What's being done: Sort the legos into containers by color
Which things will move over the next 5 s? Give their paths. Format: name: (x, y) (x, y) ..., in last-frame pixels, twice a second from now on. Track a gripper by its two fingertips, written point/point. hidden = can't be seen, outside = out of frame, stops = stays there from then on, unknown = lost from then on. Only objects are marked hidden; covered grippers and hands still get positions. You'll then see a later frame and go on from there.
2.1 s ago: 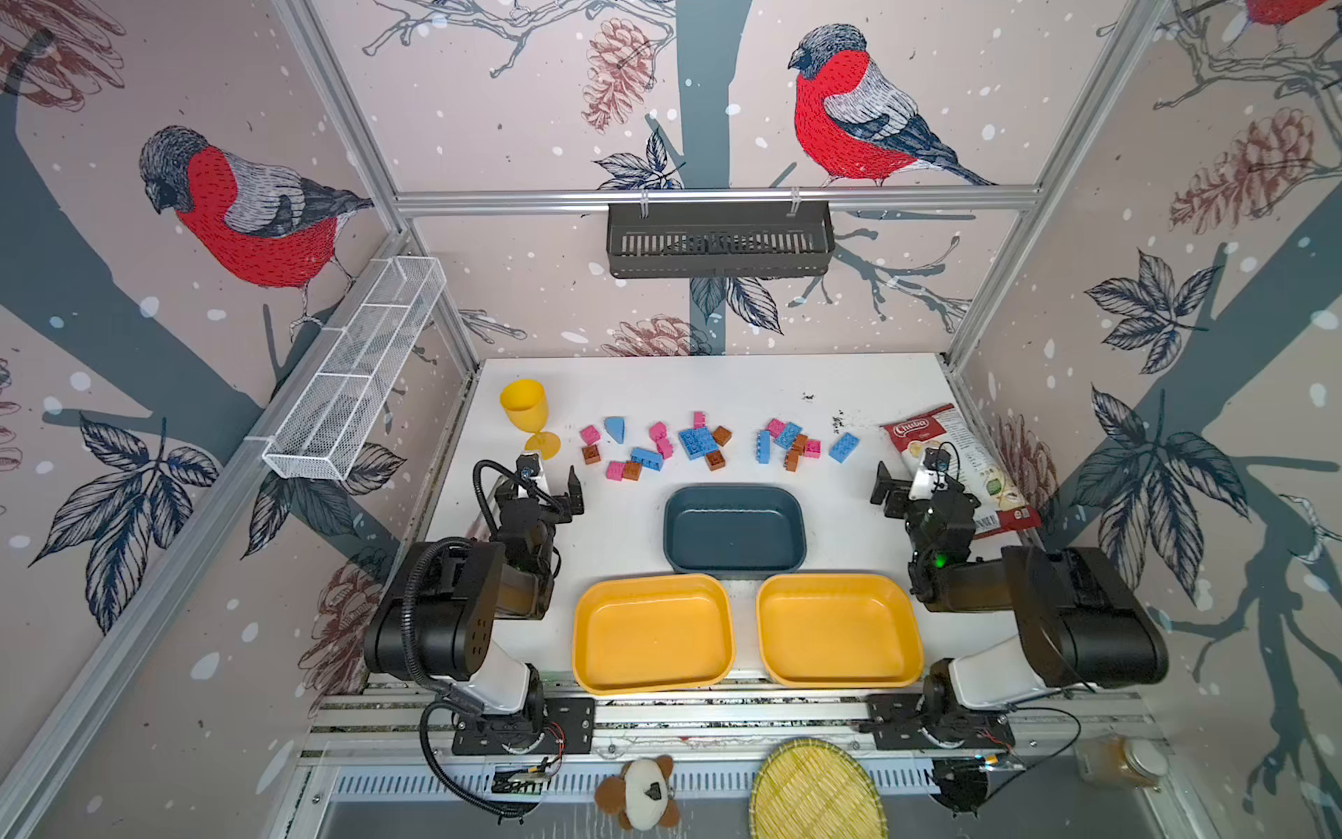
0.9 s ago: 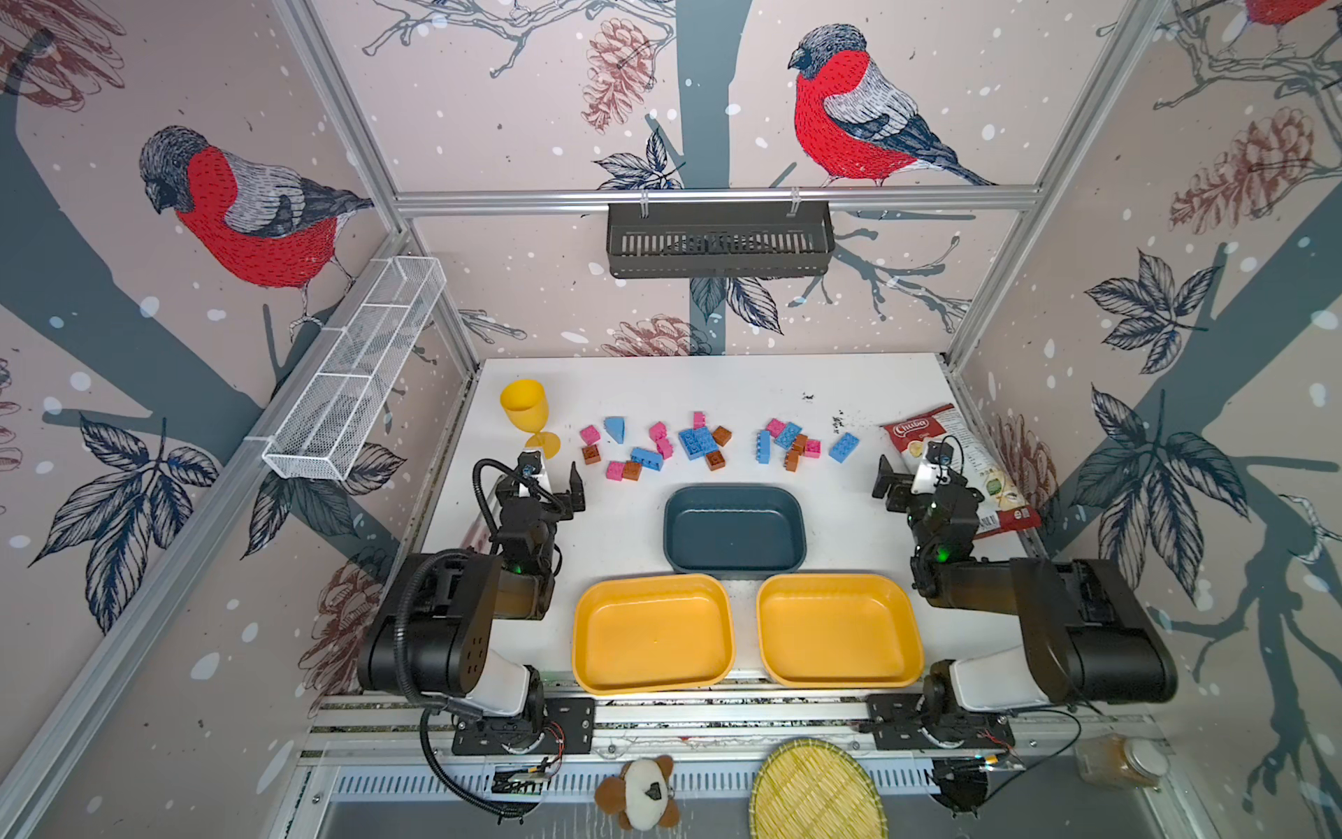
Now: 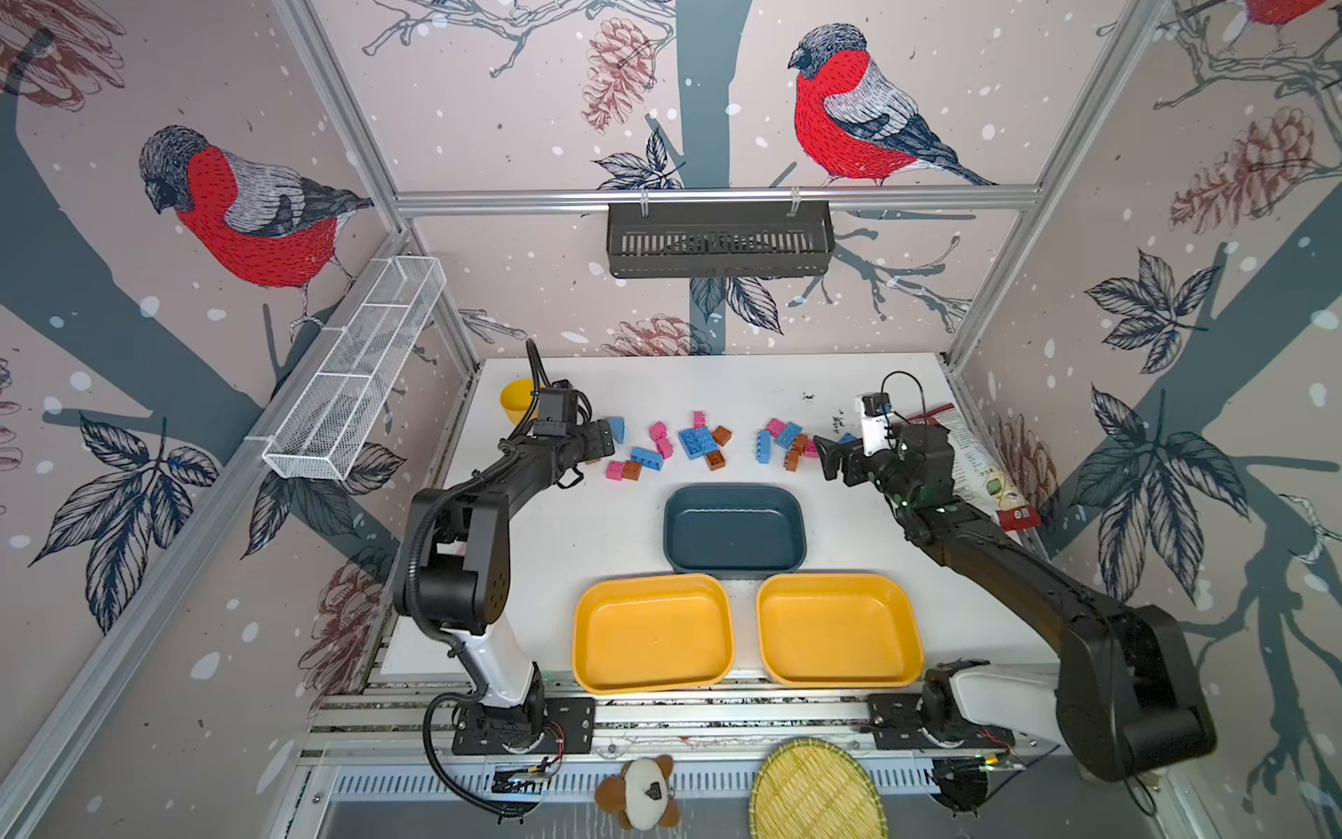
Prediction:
robot's left gripper: (567, 444)/(607, 436) (577, 460)/(602, 453) (583, 455)/(597, 451) (596, 461)/(613, 459) (627, 579)/(645, 577) (616, 607)/(652, 602) (578, 498)/(614, 491) (572, 457)/(602, 448) (574, 449)/(600, 438) (578, 434)/(604, 424) (587, 428)/(604, 421)
robot's right gripper: (815, 439)/(859, 425) (783, 453)/(823, 435) (779, 458)/(817, 440) (780, 452)/(817, 434) (773, 466)/(802, 443) (764, 509)/(787, 480) (773, 490)/(799, 464) (776, 483)/(803, 460) stops

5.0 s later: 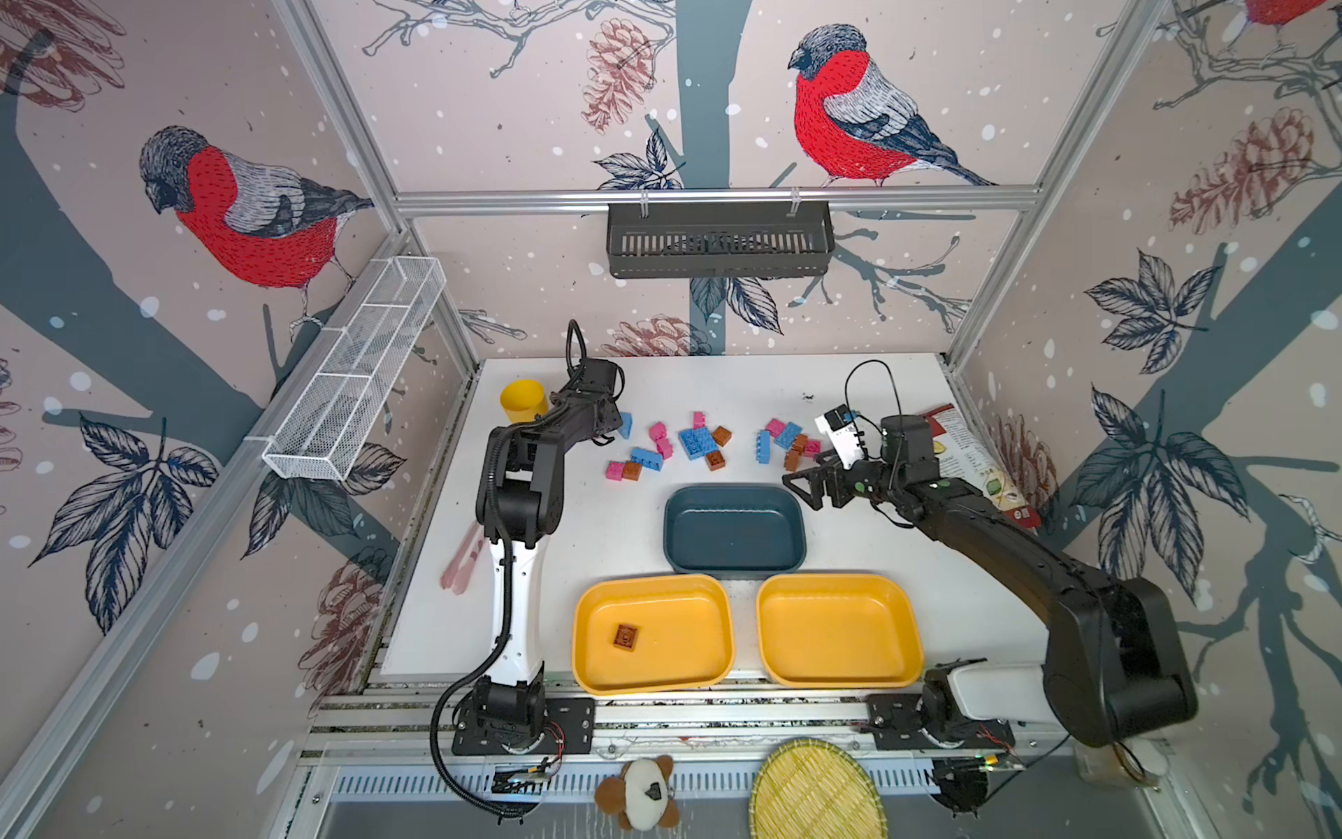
robot's left gripper: (587, 428)/(604, 421) (593, 435)/(607, 431) (623, 449)/(640, 448) (694, 508)/(711, 508) (654, 466)/(689, 467) (597, 461)/(627, 462) (593, 477)/(619, 478) (598, 469)/(623, 470) (602, 467)/(628, 466) (606, 462)/(625, 461) (606, 456)/(621, 455)

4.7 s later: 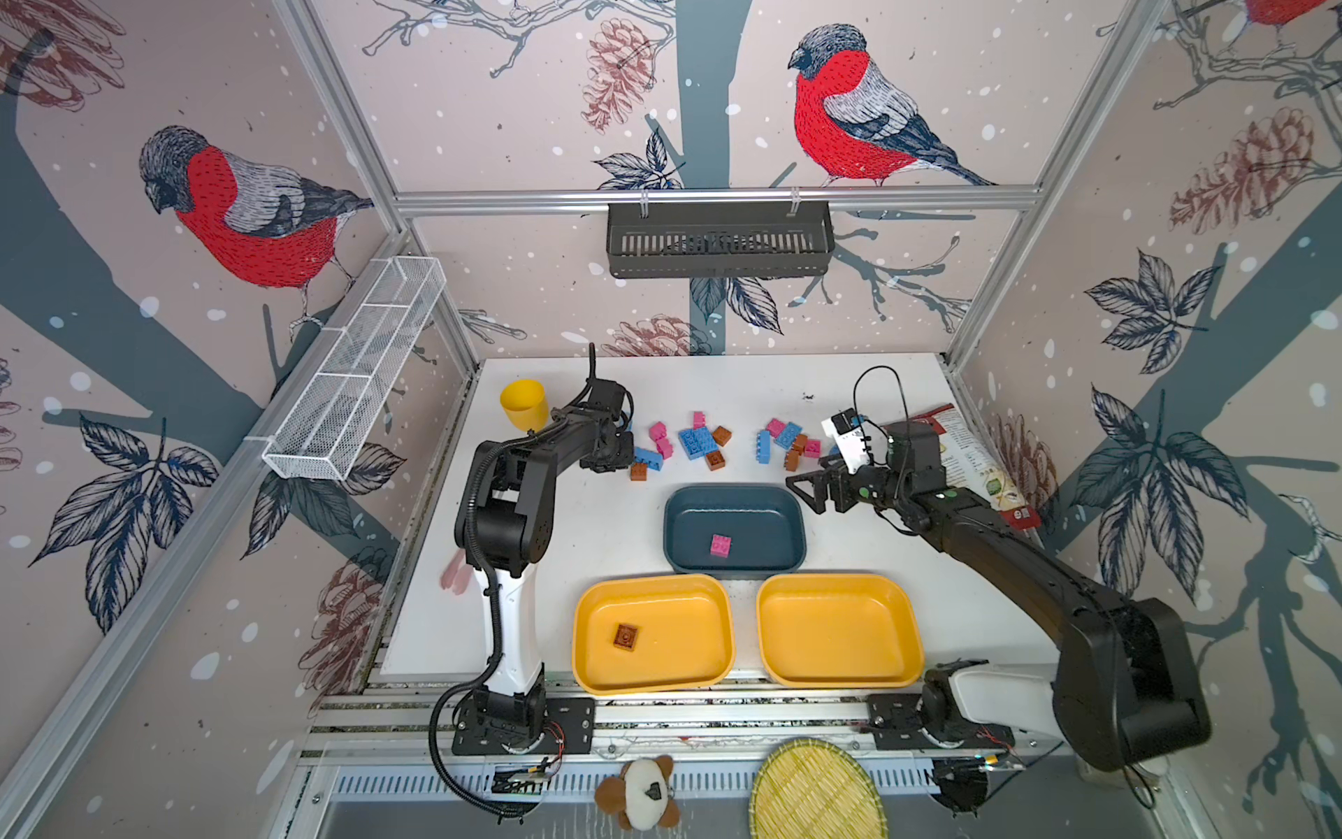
blue sloped brick: hidden hidden hidden hidden (623, 424) (623, 424) (623, 424) (626, 419) (642, 426) (706, 486) (763, 574)
robot's left gripper: (609, 461)/(622, 460) (607, 448)/(623, 447) (686, 495)/(701, 497) (684, 490)/(717, 495) (617, 418)/(650, 415) (609, 411)/(640, 414) (607, 418)/(633, 423) (615, 415)/(633, 419) (635, 409)/(655, 412) (710, 470)/(730, 475) (765, 555)/(783, 564)
robot's right gripper: (788, 481)/(818, 462) (786, 480)/(813, 459) (793, 481)/(821, 460) (796, 483)/(825, 462) (792, 481)/(820, 461) (790, 481)/(819, 462) (788, 481)/(817, 463) (788, 481)/(817, 463) (790, 477)/(818, 459) (800, 482)/(829, 465) (814, 506)/(846, 493)

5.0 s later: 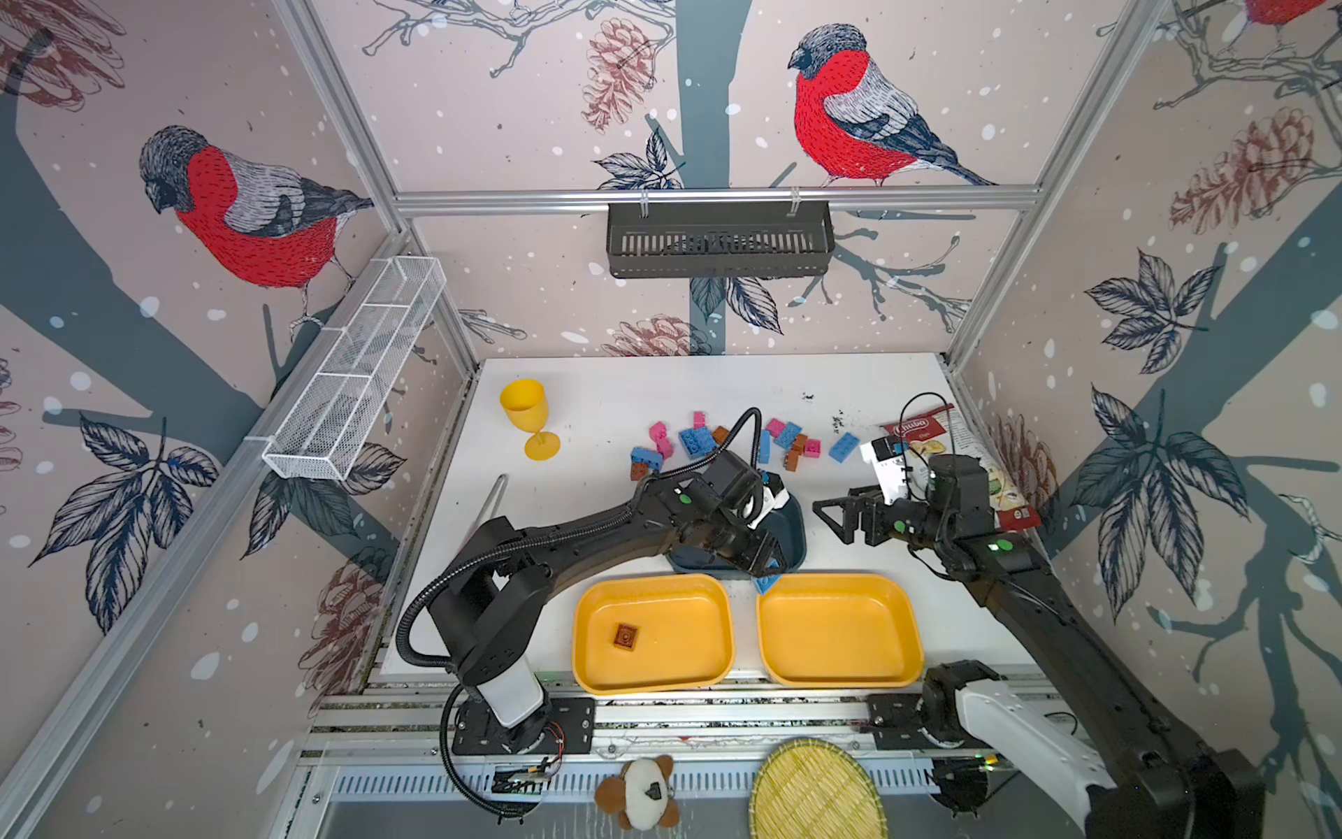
blue sloped brick: (765, 579) (786, 602) (797, 615) stops
brown square brick: (637, 472) hidden hidden (637, 472) hidden hidden hidden hidden hidden (646, 623) (646, 623)
robot's left gripper: (767, 560)/(785, 568) (769, 563)/(799, 580) (695, 470)/(729, 480) (634, 455)/(668, 459) (624, 472)/(652, 475) (630, 471)/(646, 472) (638, 468)/(655, 470) (661, 552)/(678, 558) (626, 589)/(661, 596) (617, 502)/(656, 502) (620, 454)/(656, 442)
robot's right gripper: (815, 507)/(847, 495) (821, 511)/(855, 500) (815, 508)/(847, 497) (808, 499)/(839, 489) (801, 503)/(831, 491) (797, 505)/(826, 491) (795, 503)/(823, 487) (790, 496)/(818, 480) stops

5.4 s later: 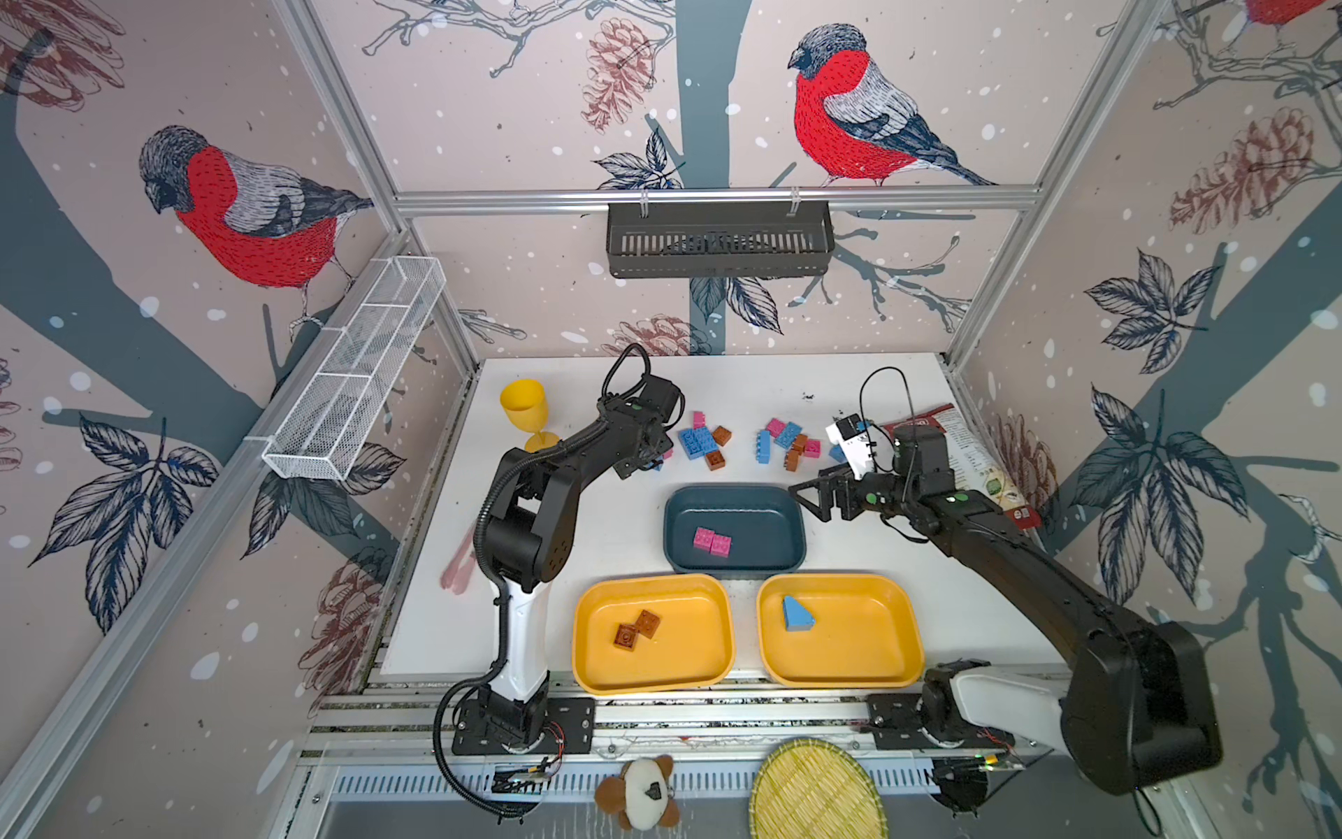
long blue brick: (646, 457) (646, 458) hidden hidden hidden (767, 531) (783, 587) (785, 638) stops
robot's left gripper: (622, 464)/(651, 445) (627, 466)/(649, 448) (639, 467)/(649, 459) (635, 457)/(644, 451) (693, 460)/(705, 460) (763, 555)/(773, 561) (770, 590)/(780, 598) (760, 560)/(788, 583) (669, 467)/(704, 476) (639, 429)/(670, 427) (646, 427)/(671, 432)
robot's right gripper: (791, 491)/(818, 475) (793, 491)/(820, 476) (793, 492)/(820, 477) (794, 492)/(820, 477) (800, 488)/(828, 473) (809, 498)/(842, 487) (813, 507)/(846, 496) (812, 508)/(846, 497) (805, 503)/(837, 493) (797, 492)/(828, 483) (794, 490)/(825, 481)

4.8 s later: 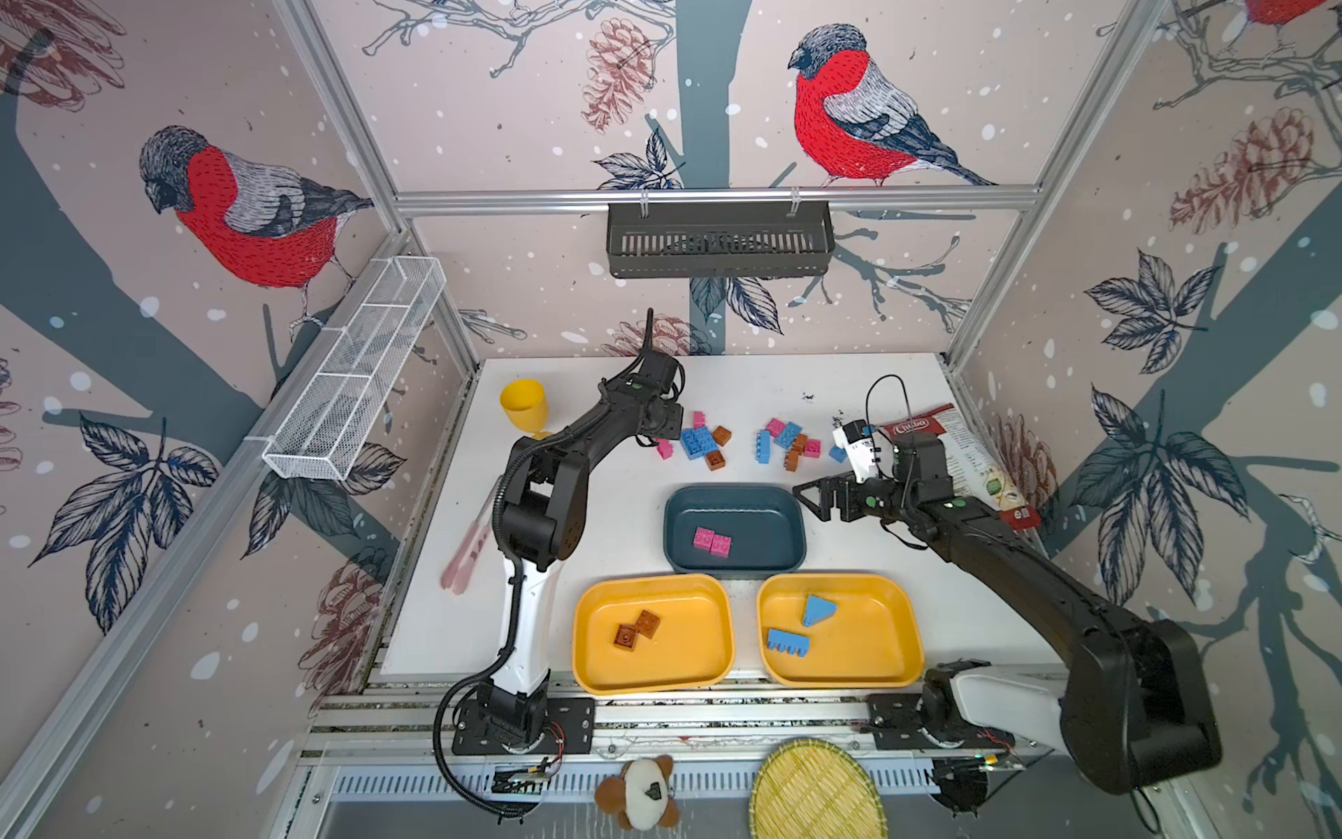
robot's left gripper: (646, 424)/(674, 427) (650, 424)/(671, 429) (652, 433)/(662, 436) (657, 423)/(668, 426) (700, 486)/(711, 490) (691, 496)/(718, 505) (651, 444)/(681, 446) (642, 451)/(668, 440) (653, 454)/(669, 446) (652, 457)/(668, 450) (644, 466)/(668, 456)

